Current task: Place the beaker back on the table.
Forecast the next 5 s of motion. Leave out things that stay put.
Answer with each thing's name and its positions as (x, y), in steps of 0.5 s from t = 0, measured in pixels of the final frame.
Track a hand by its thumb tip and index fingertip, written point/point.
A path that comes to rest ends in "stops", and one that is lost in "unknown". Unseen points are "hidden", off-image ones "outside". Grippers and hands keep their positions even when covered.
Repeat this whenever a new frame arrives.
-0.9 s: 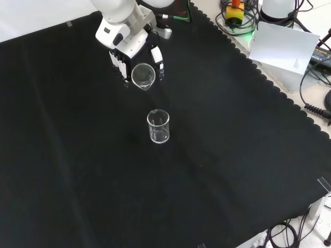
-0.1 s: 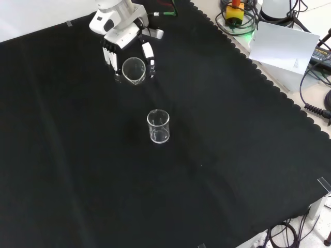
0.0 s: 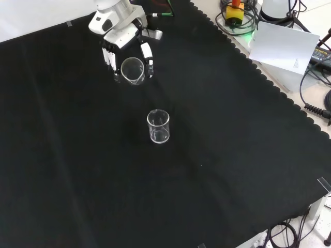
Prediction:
clear glass beaker: (133, 71) (128, 76) (124, 80) (121, 84) (120, 85) (120, 86) (120, 87) (120, 87) (120, 87) (118, 87) (117, 87)
white robot hand: (151, 76)/(118, 81) (144, 81)/(113, 85) (138, 85)/(109, 87) (135, 88)/(107, 90) (134, 90)/(106, 91) (133, 92)/(105, 92) (132, 92)/(105, 92) (134, 92)/(106, 92) (135, 90)/(105, 90) (132, 86)/(100, 85) (130, 81)/(96, 80)

